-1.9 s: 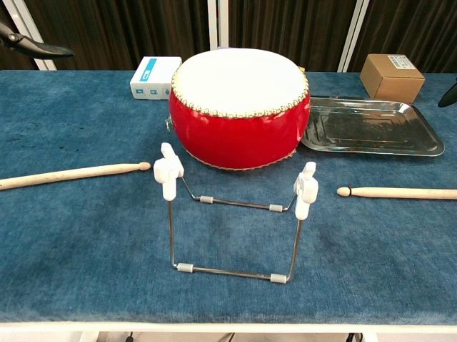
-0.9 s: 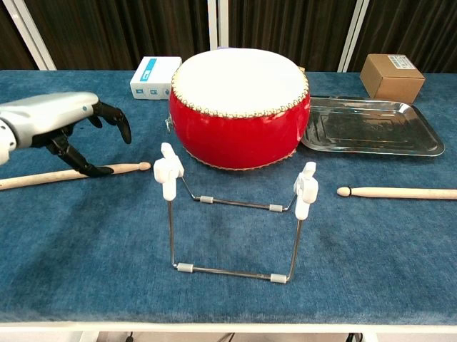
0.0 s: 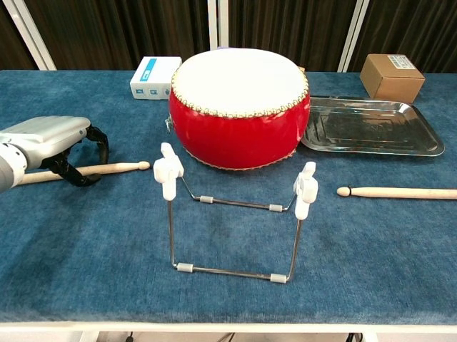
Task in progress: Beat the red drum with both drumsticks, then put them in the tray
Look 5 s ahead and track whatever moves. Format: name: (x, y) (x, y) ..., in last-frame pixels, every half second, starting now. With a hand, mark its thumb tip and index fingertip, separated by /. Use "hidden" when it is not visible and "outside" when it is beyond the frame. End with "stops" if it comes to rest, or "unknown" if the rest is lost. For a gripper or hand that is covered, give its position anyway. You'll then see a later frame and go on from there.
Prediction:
plain wooden drumstick: (73, 173) (71, 162) (53, 130) (23, 104) (22, 113) (9, 145) (8, 166) (6, 180) (3, 189) (9, 146) (21, 102)
left hand: (99, 177)/(104, 165) (95, 163)/(98, 151) (64, 121)/(65, 110) (14, 89)/(26, 81) (10, 76)/(29, 72) (1, 79)/(11, 100) (33, 127)/(30, 143) (50, 151)/(27, 144) (43, 152)/(23, 147) (32, 145)/(20, 139) (23, 116)/(14, 101)

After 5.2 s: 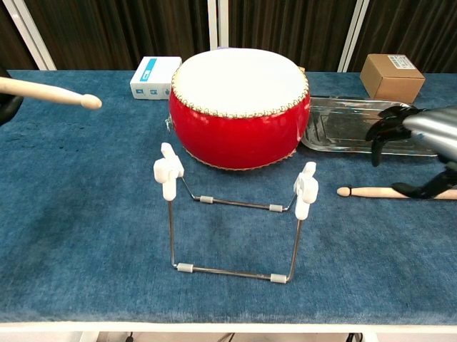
plain wooden drumstick: (26, 88) (26, 91) (25, 90) (20, 84) (20, 84) (19, 91) (18, 95) (18, 98) (18, 100) (19, 103) (20, 104)
wooden drumstick with black band: (408, 193) (408, 193) (412, 188) (417, 170) (418, 128) (408, 113) (403, 127) (403, 130) (413, 137) (393, 132) (382, 162)
left hand: (20, 98)/(10, 80) (22, 101)/(11, 82) (19, 101)/(10, 82) (6, 96)/(2, 80) (5, 96)/(0, 81) (6, 103)/(0, 87) (4, 107)/(0, 92) (3, 109)/(0, 94) (4, 110)/(0, 95) (6, 113)/(0, 98) (7, 112)/(0, 98)
right hand: (393, 186)/(376, 165) (379, 197)/(368, 182) (380, 192)/(373, 180) (391, 165)/(382, 150) (430, 99)/(402, 94) (431, 76)/(393, 77) (415, 87)/(393, 79) (391, 131)/(384, 112) (353, 185)/(394, 178) (334, 177)/(378, 180) (349, 171)/(368, 165)

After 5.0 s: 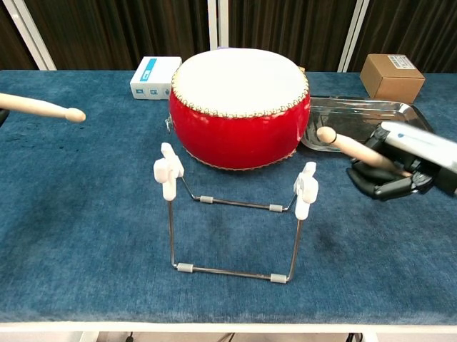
plain wooden drumstick: (20, 104) (76, 73) (135, 53) (161, 61) (154, 34) (157, 61) (154, 44) (156, 55) (149, 45) (148, 48) (145, 48)
wooden drumstick with black band: (382, 162) (406, 75) (359, 15) (341, 33) (330, 19) (328, 10) (329, 21) (326, 18) (328, 31) (325, 18) (322, 17)
left hand: (7, 112)/(0, 98) (74, 84)/(62, 79) (134, 66)/(122, 61) (154, 74)/(146, 66) (146, 51)/(139, 43) (146, 75)/(141, 67) (145, 59)/(138, 50) (146, 69)/(140, 61) (141, 61)/(134, 52) (139, 64)/(133, 55) (137, 63)/(130, 55)
right hand: (349, 171)/(368, 165) (397, 90)/(412, 82) (362, 34)/(373, 25) (347, 47)/(354, 34) (336, 36)/(344, 24) (336, 27)/(345, 16) (333, 37)/(343, 27) (333, 33)/(342, 23) (333, 47)/(342, 36) (330, 35)/(340, 24) (326, 35)/(336, 23)

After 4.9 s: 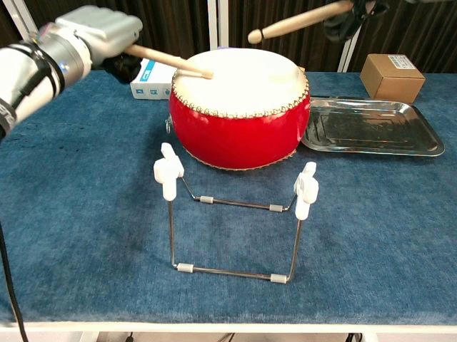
plain wooden drumstick: (146, 53) (139, 28) (89, 3) (82, 4) (92, 12) (121, 21) (156, 24) (181, 27) (190, 27) (196, 29) (198, 29)
wooden drumstick with black band: (321, 14) (325, 27) (407, 37) (379, 83) (369, 116) (369, 129) (366, 124) stops
left hand: (138, 68)/(131, 59) (134, 44)/(124, 36) (91, 25)/(79, 17) (85, 29)/(73, 19) (94, 35)/(82, 26) (121, 41)/(109, 33) (150, 43)/(141, 35) (169, 45)/(162, 36) (175, 45)/(170, 36) (178, 47)/(175, 37) (179, 49)/(178, 37)
right hand: (326, 32)/(336, 21) (328, 46)/(338, 33) (413, 56)/(423, 46) (382, 100)/(387, 89) (373, 126)/(367, 106) (380, 94)/(367, 68) (339, 36)/(326, 13) (263, 28)/(255, 8) (240, 35)/(235, 23) (230, 38)/(226, 27) (224, 38)/(221, 27)

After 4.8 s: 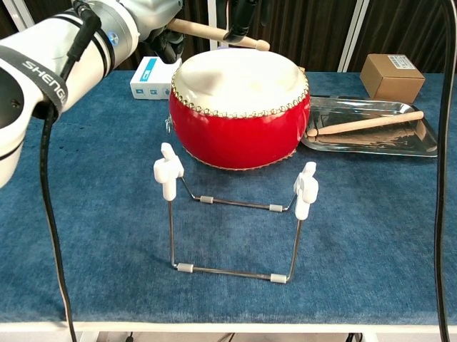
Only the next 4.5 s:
plain wooden drumstick: (198, 30) (198, 28) (201, 26) (212, 25) (268, 24) (375, 57) (408, 108) (377, 131) (368, 134) (368, 134)
left hand: (179, 48)/(177, 38) (179, 49)/(179, 35) (181, 61)/(187, 21) (174, 69)/(176, 12) (134, 67)/(121, 6) (68, 67)/(65, 3) (38, 66)/(29, 9) (10, 60)/(5, 11) outside outside
right hand: (226, 38)/(222, 27) (222, 38)/(219, 27) (223, 37)/(220, 25) (235, 36)/(235, 23) (300, 34)/(305, 21) (425, 65)/(418, 50) (456, 112)/(447, 97) (411, 129)/(389, 110) outside outside

